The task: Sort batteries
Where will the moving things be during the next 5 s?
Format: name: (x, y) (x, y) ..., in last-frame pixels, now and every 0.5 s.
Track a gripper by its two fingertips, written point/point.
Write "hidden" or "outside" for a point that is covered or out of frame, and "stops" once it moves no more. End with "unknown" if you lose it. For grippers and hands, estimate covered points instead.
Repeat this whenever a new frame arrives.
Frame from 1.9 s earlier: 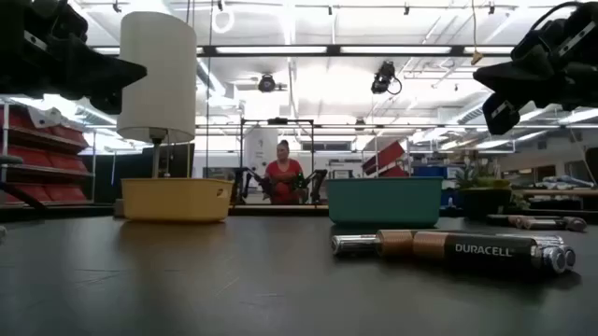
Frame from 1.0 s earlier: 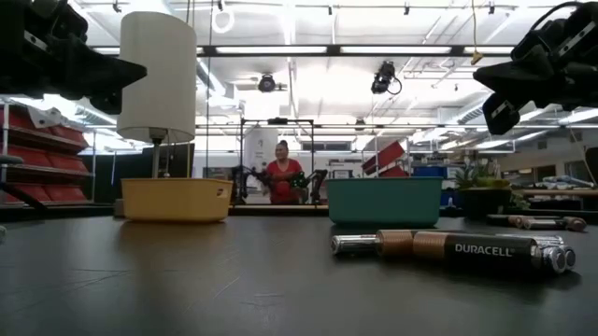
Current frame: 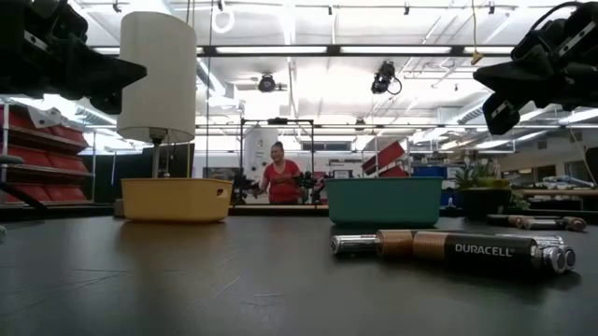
left gripper: (147, 72)/(143, 69) (147, 70)/(143, 67) (147, 63)/(143, 60) (148, 62)/(144, 60) (149, 66)/(145, 63) (149, 70)/(146, 67) (146, 67)/(142, 64) (158, 84)/(154, 81) (162, 84)/(158, 73) (167, 83)/(162, 72) (169, 94)/(163, 84)
right gripper: (473, 76)/(477, 72) (471, 76)/(476, 72) (466, 72)/(472, 67) (467, 41)/(472, 38) (469, 34)/(475, 28) (471, 26)/(478, 19) (443, 57)/(449, 39) (461, 141)/(466, 134) (496, 165)/(494, 160) (553, 173)/(544, 171) (586, 200)/(559, 191)

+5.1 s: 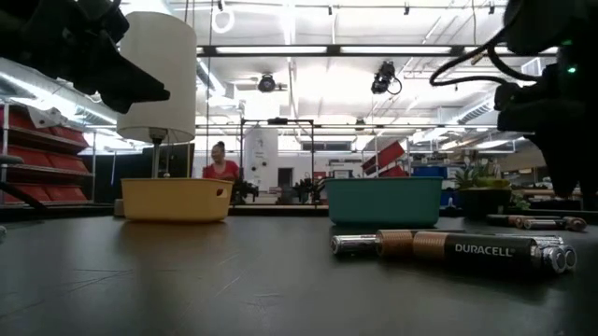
copper and black Duracell battery: (566, 224) (566, 224) (567, 224) (574, 224) (579, 224) (584, 223) (521, 190) (441, 149) (377, 116) hidden hidden
silver and black battery: hidden hidden hidden (521, 241) (508, 236) (494, 231) (484, 228) (475, 225) (466, 223) (462, 221) (458, 219)
slim silver battery: (528, 252) (528, 252) (530, 252) (540, 251) (548, 251) (556, 250) stops
left gripper: (169, 96)/(163, 87) (169, 97)/(163, 88) (169, 99)/(163, 90) (167, 103)/(162, 94) (167, 103)/(162, 94) (167, 103)/(162, 94) (168, 103)/(162, 94) (169, 103)/(163, 94) (167, 102)/(162, 92) (158, 98)/(154, 88) (149, 94)/(146, 84)
right gripper: (592, 205)/(562, 195) (594, 221)/(564, 214) (596, 234)/(566, 230) (596, 237)/(577, 231) (596, 236)/(583, 231) (596, 235)/(589, 231) (532, 199)/(526, 196) (450, 155)/(446, 151) (370, 122)/(367, 117) (302, 135)/(298, 129) (234, 147)/(229, 140)

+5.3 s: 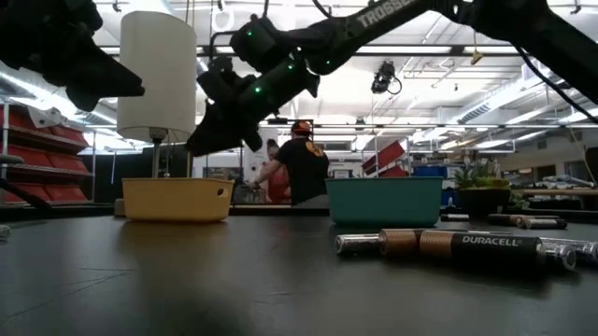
silver and black battery: (455, 217) (452, 216) (448, 215) (446, 214) (445, 214) hidden (442, 214) stops
slim silver battery: (3, 232) (3, 232) (3, 232) (3, 232) (3, 232) (3, 232) (3, 232) (3, 232) (3, 232) (10, 232) (78, 228)
left gripper: (144, 91)/(141, 81) (143, 90)/(138, 79) (152, 76)/(146, 63) (158, 81)/(152, 68) (155, 83)/(148, 71) (155, 82)/(148, 69) (144, 78)/(136, 65) outside outside outside outside
right gripper: (193, 155)/(187, 147) (281, 85)/(274, 78) (386, 116)/(379, 113) (423, 179)/(412, 179) (439, 209)/(425, 207) (444, 208)/(432, 206) (410, 152)/(404, 149) (372, 115)/(363, 110) (358, 102)/(347, 95) (349, 93)/(337, 86) (348, 94)/(336, 86)

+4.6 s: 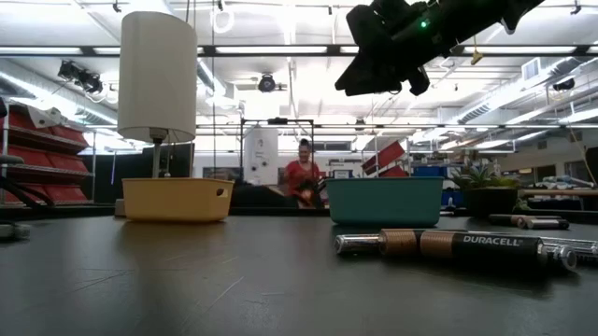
copper and black Duracell battery: hidden (55, 228) (115, 224) (164, 221) (183, 220) stops
slim silver battery: (13, 231) (94, 227) (144, 223) (182, 220) hidden hidden hidden hidden hidden hidden hidden
left gripper: outside outside outside (153, 130)/(158, 126) (193, 129)/(189, 125) (234, 103)/(230, 100) (237, 110)/(234, 106) (237, 111)/(235, 107) (242, 114)/(239, 110) stops
right gripper: (348, 94)/(336, 87) (348, 93)/(336, 86) (345, 96)/(334, 88) (344, 104)/(334, 97) (363, 104)/(354, 99) (395, 156)/(389, 154) (412, 202)/(402, 200) (426, 215)/(414, 214) (436, 216)/(424, 215) (444, 216)/(433, 215) (443, 217)/(432, 216)

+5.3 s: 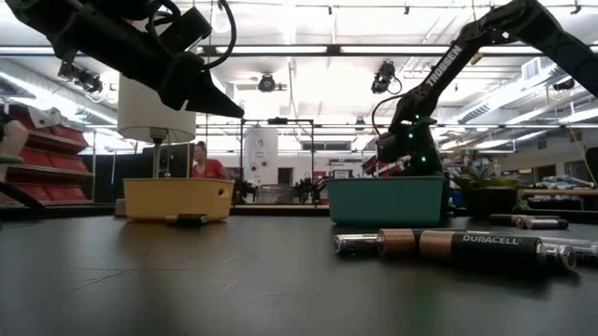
left gripper: (243, 115)/(240, 111) (243, 116)/(240, 112) (243, 118)/(240, 114) (242, 120)/(239, 117) (242, 120)/(239, 117) (235, 128)/(234, 123) (236, 127)/(234, 122) (233, 130)/(231, 125) (231, 132)/(229, 125) (259, 107)/(254, 92) (321, 83)/(320, 64)
right gripper: (443, 218)/(432, 217) (425, 216)/(415, 215) (411, 215)/(404, 214) (404, 215)/(398, 214) (402, 215)/(397, 214) (392, 168)/(388, 165) (394, 178)/(390, 175) (387, 139)/(382, 136) (372, 55)/(367, 50) (389, 83)/(384, 77) (448, 81)/(445, 77)

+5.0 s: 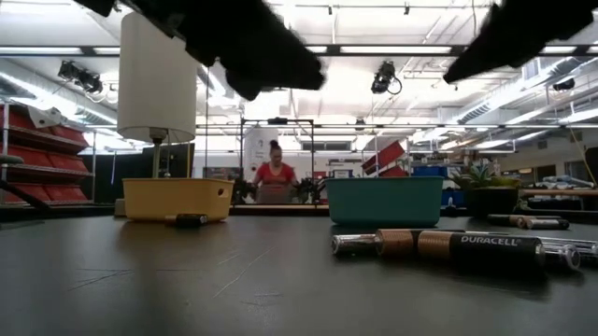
silver and black battery: (368, 245) (368, 245) (368, 245) (365, 244) (361, 225) (364, 181) (365, 154) hidden hidden hidden hidden
copper and black Duracell battery: (422, 244) (422, 244) (422, 244) (419, 243) (412, 242) (405, 239) (395, 236) (379, 232) (362, 228) (350, 226) (340, 225)
left gripper: (321, 83)/(320, 64) (359, 153)/(363, 140) (377, 217)/(384, 206) (363, 249)/(366, 239) (353, 231)/(356, 224) (359, 185)/(362, 180) (367, 153)/(367, 151) (379, 142)/(371, 144) (384, 147)/(373, 150) (368, 210)/(354, 207) (341, 234)/(325, 227)
right gripper: (448, 81)/(445, 77) outside outside outside outside outside outside (452, 6)/(455, 2) (453, 2)/(457, 0) outside outside

